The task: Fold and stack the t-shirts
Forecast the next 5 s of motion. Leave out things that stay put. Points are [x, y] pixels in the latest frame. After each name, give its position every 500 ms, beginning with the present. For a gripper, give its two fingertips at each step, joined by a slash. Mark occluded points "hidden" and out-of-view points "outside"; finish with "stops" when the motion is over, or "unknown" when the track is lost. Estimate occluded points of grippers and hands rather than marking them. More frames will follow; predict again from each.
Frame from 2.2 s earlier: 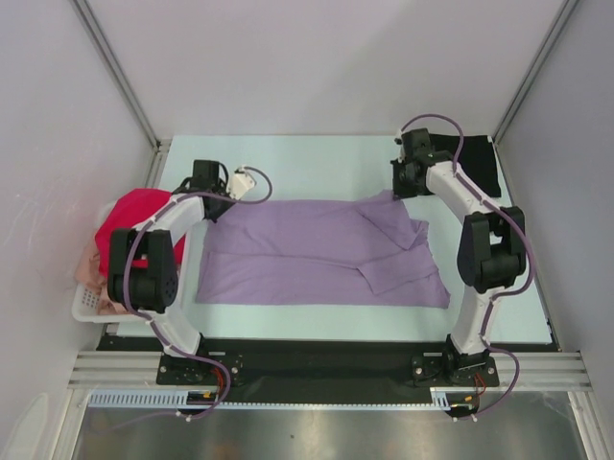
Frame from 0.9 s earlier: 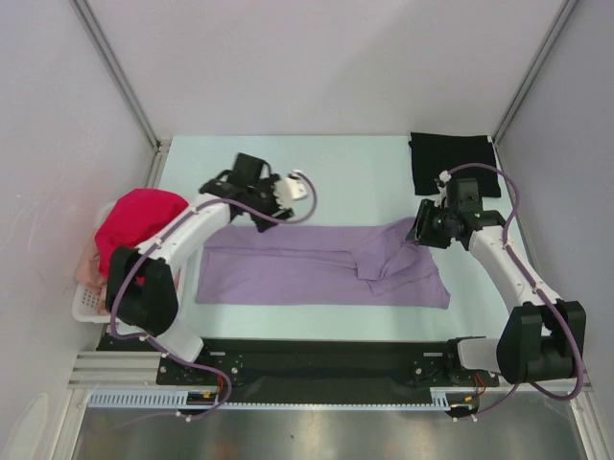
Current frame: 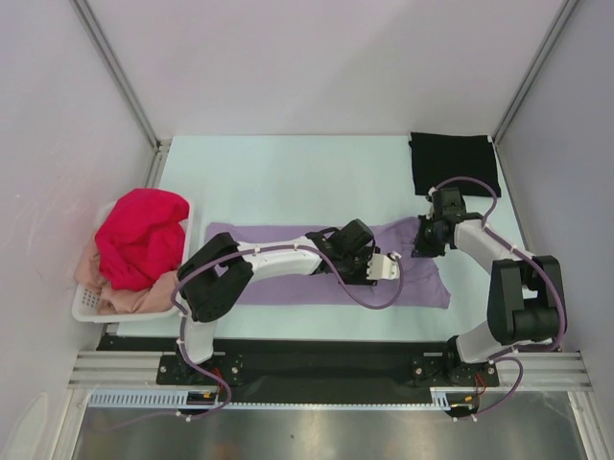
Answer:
robot's left gripper: [361, 265]/[359, 281] [365, 272]/[365, 272] [356, 269]/[356, 269] [355, 262]/[355, 262] [357, 251]/[357, 251] [348, 226]/[358, 245] [318, 215]/[332, 234] [233, 225]/[251, 239] [228, 223]/[246, 235] [208, 217]/[228, 227] [208, 225]/[226, 235]
robot's right gripper: [413, 254]/[413, 254] [418, 253]/[418, 253] [423, 267]/[423, 267] [420, 270]/[420, 270] [423, 249]/[423, 249] [424, 241]/[433, 247] [437, 240]/[450, 248] [425, 231]/[426, 232] [428, 235]/[435, 239] [446, 241]/[459, 255] [441, 286]/[450, 303]

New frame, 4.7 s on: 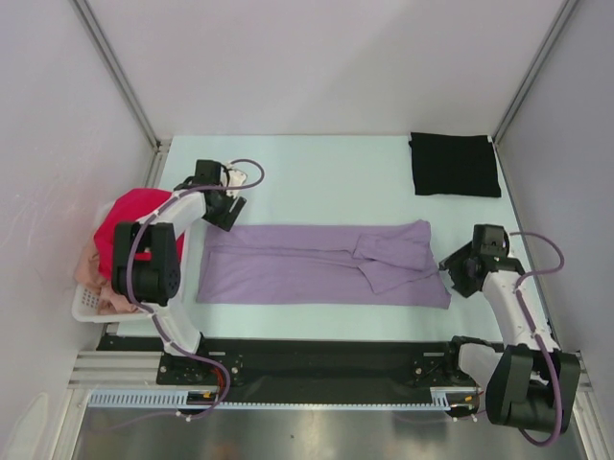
purple t-shirt: [322, 265] [322, 265] [315, 261] [309, 253] [330, 245] [341, 245] stops
robot's left gripper: [207, 216]/[228, 227] [214, 232]/[220, 235] [220, 248]/[220, 248] [231, 276]/[231, 276] [281, 313]/[281, 313] [314, 312]/[314, 322] [272, 309]/[274, 330] [264, 284]/[272, 307] [264, 281]/[272, 304] [258, 282]/[266, 306] [279, 299]/[267, 325]
robot's right gripper: [442, 268]/[454, 284] [440, 290]/[446, 302] [434, 263]/[434, 263] [391, 192]/[391, 192] [384, 161]/[384, 161] [377, 146]/[384, 150] [390, 138]/[408, 147] [370, 256]/[389, 261] [351, 329]/[367, 333] [370, 331]/[370, 331] [378, 326]/[390, 331]

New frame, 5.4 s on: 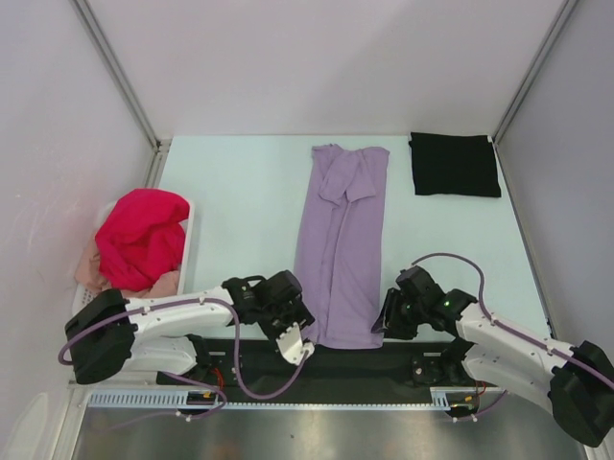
purple t-shirt: [342, 249] [342, 249] [345, 225] [345, 212] [345, 209] [345, 209] [345, 209] [343, 205] stops
robot's left gripper: [302, 308]/[284, 325] [302, 323]/[300, 325] [317, 265]/[317, 265] [321, 212]/[321, 212] [314, 209]/[314, 211] [289, 179]/[301, 191] [301, 193]/[312, 200] [309, 197]/[309, 197] [296, 190]/[310, 196] [298, 208]/[308, 224] [300, 236]/[302, 255]
robot's right gripper: [372, 331]/[383, 335] [374, 336]/[374, 336] [376, 274]/[376, 274] [380, 234]/[380, 234] [375, 222]/[382, 228] [399, 195]/[410, 202] [388, 221]/[397, 226] [386, 216]/[386, 216] [381, 206]/[390, 211] [365, 237]/[379, 242] [363, 256]/[377, 261]

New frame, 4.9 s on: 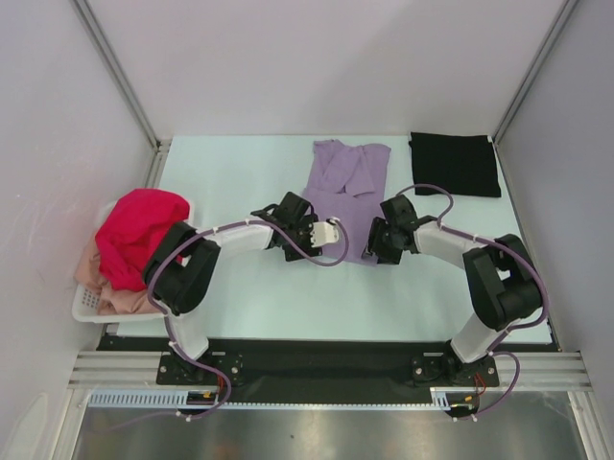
purple t-shirt: [342, 203] [341, 210] [336, 232] [334, 237] [335, 228] [335, 224] [336, 223] [336, 223] [336, 224] [338, 222] [340, 221]
robot's left gripper: [300, 236]/[303, 256] [301, 253]/[301, 253] [278, 283]/[278, 283] [289, 227]/[289, 227] [300, 194]/[300, 194] [301, 185]/[304, 189] [281, 172]/[296, 182] [290, 183]/[304, 190] [306, 189]/[306, 189] [311, 183]/[311, 183] [317, 175]/[317, 175]
robot's right gripper: [363, 256]/[378, 261] [369, 265]/[369, 265] [367, 303]/[367, 303] [375, 248]/[375, 248] [378, 214]/[378, 214] [378, 203]/[382, 208] [387, 194]/[395, 201] [371, 202]/[382, 206] [377, 202]/[377, 202] [387, 202]/[387, 202] [394, 204]/[394, 204]

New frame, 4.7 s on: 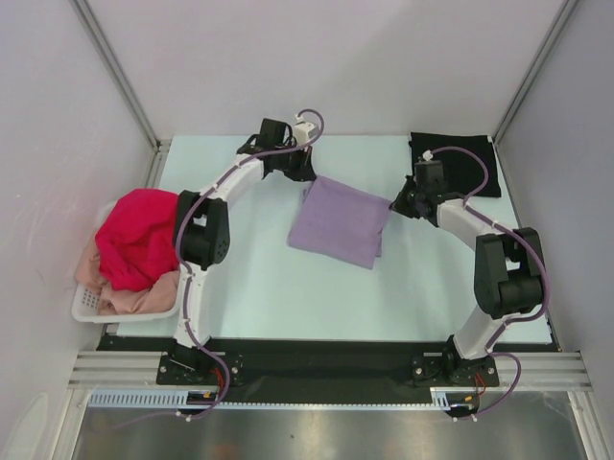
purple t-shirt: [340, 221] [340, 221] [341, 220] [341, 220] [345, 214] [374, 189] [409, 175] [433, 159] [445, 156] [451, 155] [457, 157]
robot's left gripper: [316, 179]/[316, 179] [313, 180]/[313, 180] [293, 170]/[310, 176] [283, 179]/[301, 186] [279, 175]/[296, 181] [256, 174]/[275, 183] [252, 177]/[272, 187] [251, 176]/[271, 185] [249, 178]/[269, 188] [248, 179]/[268, 189] [244, 181]/[265, 191]
robot's right gripper: [392, 207]/[392, 207] [393, 203]/[393, 203] [390, 200]/[405, 209] [372, 215]/[385, 226] [376, 211]/[376, 211] [401, 166]/[401, 166] [437, 151]/[437, 151] [458, 131]/[458, 131] [473, 128]/[473, 128] [482, 123]/[482, 123] [486, 135]/[497, 134]

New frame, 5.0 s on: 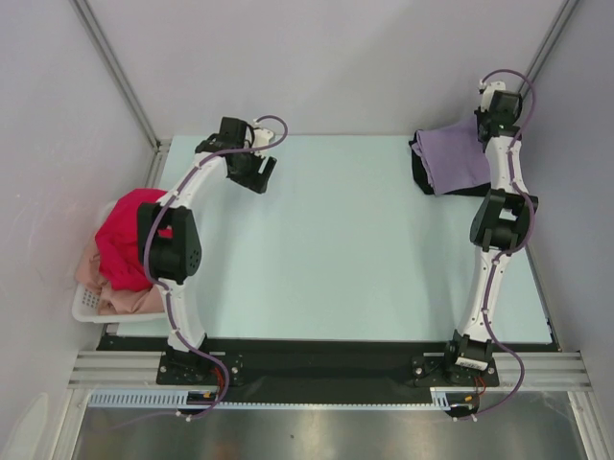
robot's left gripper: [244, 180]/[265, 191] [245, 184]/[265, 195] [246, 185]/[266, 197] [248, 186]/[267, 197] [248, 186]/[267, 197] [246, 186]/[266, 197] [245, 186]/[265, 196] [243, 186]/[263, 196] [239, 185]/[259, 195] [236, 183]/[256, 193] [212, 202]/[235, 213]
robot's right gripper: [488, 134]/[494, 133] [469, 144]/[493, 141] [431, 186]/[445, 182] [430, 184]/[442, 180] [435, 185]/[438, 185] [433, 187]/[437, 185] [435, 187]/[435, 187] [434, 175]/[434, 175] [417, 180]/[424, 179] [394, 188]/[421, 183] [401, 194]/[431, 197]

